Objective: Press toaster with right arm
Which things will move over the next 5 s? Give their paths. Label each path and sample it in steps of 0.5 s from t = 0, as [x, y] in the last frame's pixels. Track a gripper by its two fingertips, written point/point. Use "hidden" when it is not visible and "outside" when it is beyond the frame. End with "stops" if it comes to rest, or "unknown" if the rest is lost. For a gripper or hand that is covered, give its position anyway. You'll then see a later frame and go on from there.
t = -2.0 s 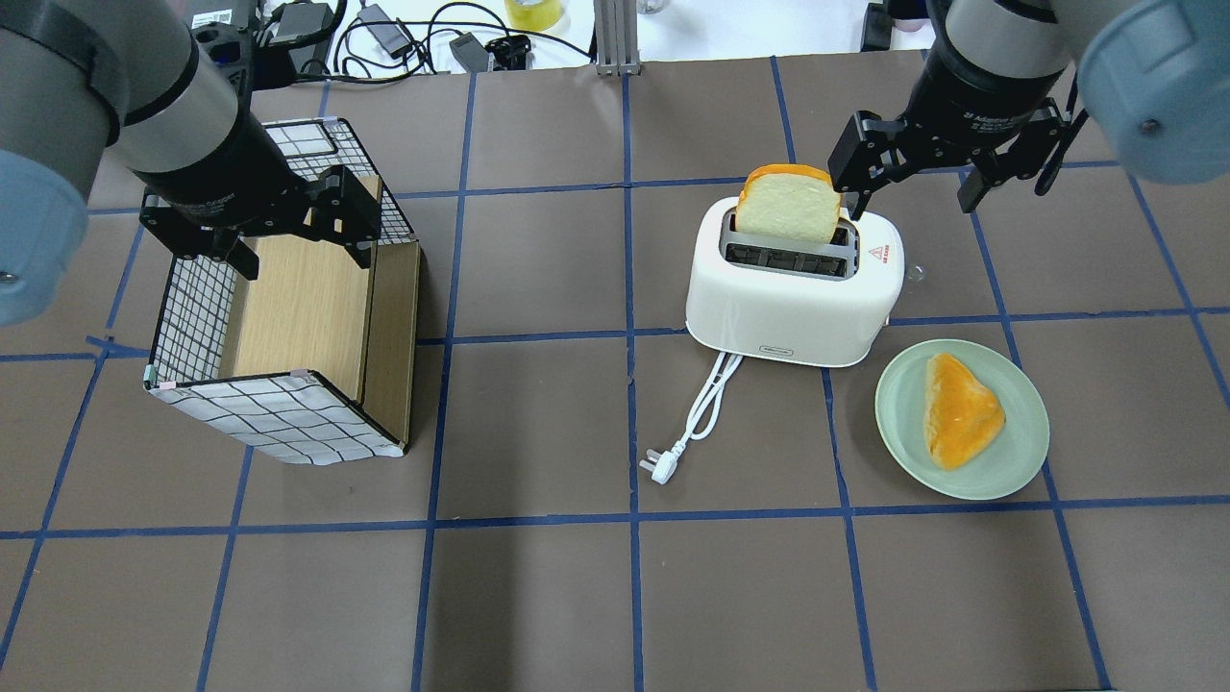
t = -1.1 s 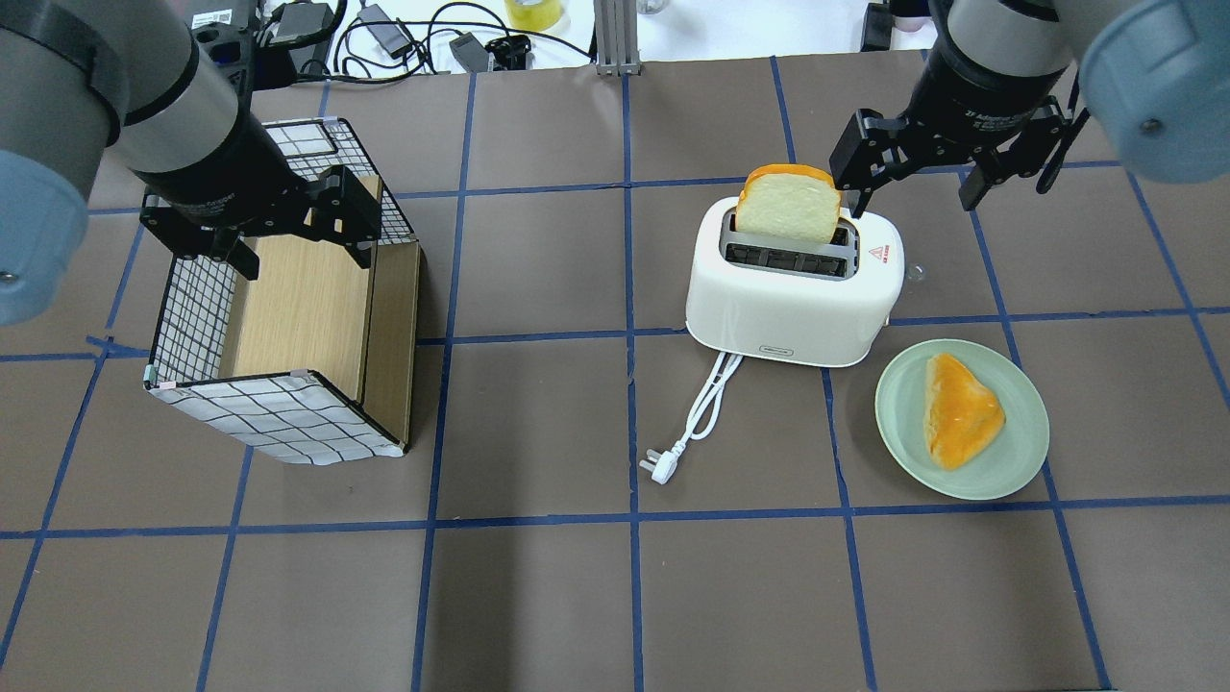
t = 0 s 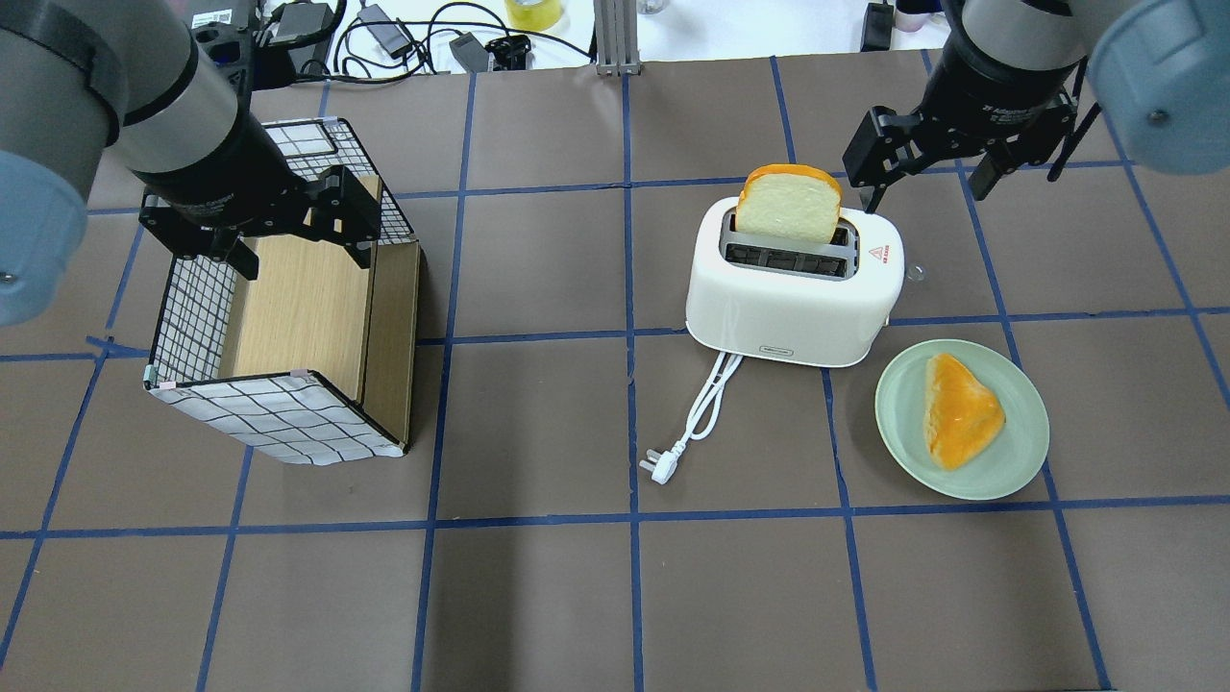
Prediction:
robot's right gripper: [870, 204]/[970, 193] [929, 191]/[1021, 178] [966, 184]/[1035, 188] [978, 185]/[992, 190] [969, 198]/[969, 198] [955, 211]/[955, 211] [923, 231]/[923, 232] [909, 245]/[909, 246] [904, 256]/[904, 256] [908, 253]/[909, 253] [933, 255]/[933, 255]

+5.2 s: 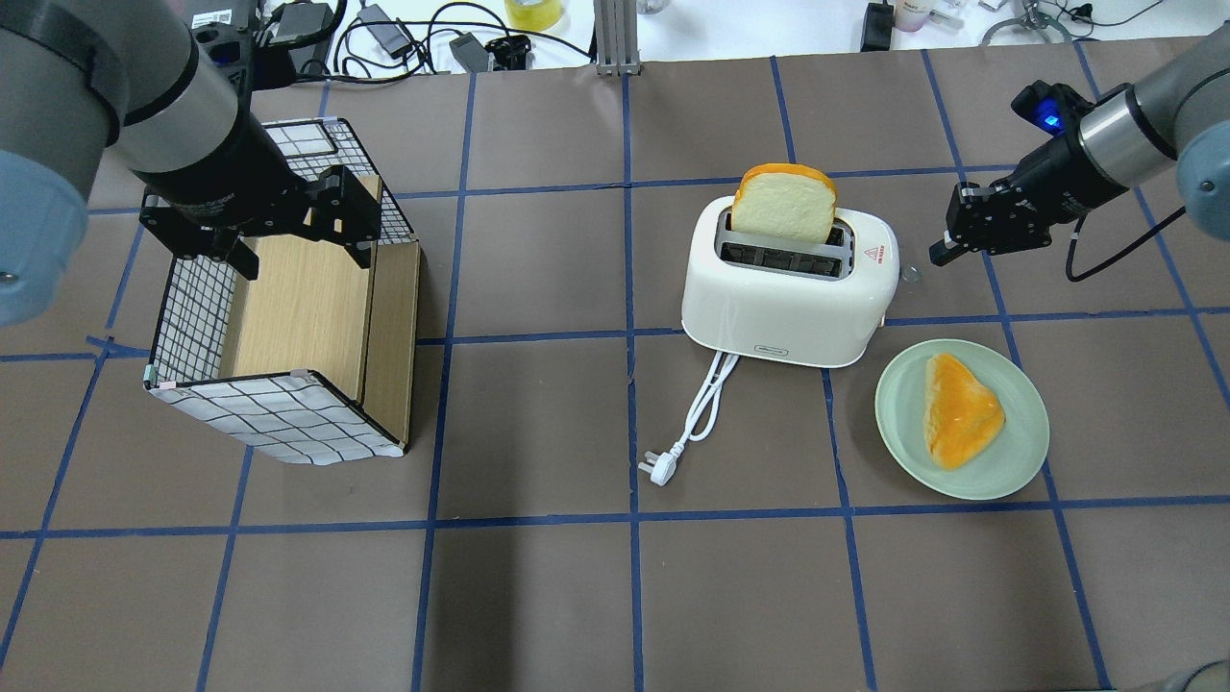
white bread slice: [784, 211] [784, 211] [784, 213] [784, 219] [783, 230] [782, 241] [782, 244] [783, 229] [784, 210] stops
clear toaster lever: [909, 273] [909, 273] [909, 275] [906, 283] [903, 294] [899, 304] [898, 307] [903, 290] [909, 273] stops
robot's right gripper: [934, 257]/[935, 257] [929, 265]/[930, 265] [913, 265]/[914, 265] [905, 282]/[905, 283] [899, 294]/[899, 294] [895, 301]/[895, 301] [894, 302]/[894, 302] [924, 277]/[924, 278] [976, 229]/[976, 230] [1022, 198]/[1042, 202] [982, 148]/[1077, 161]

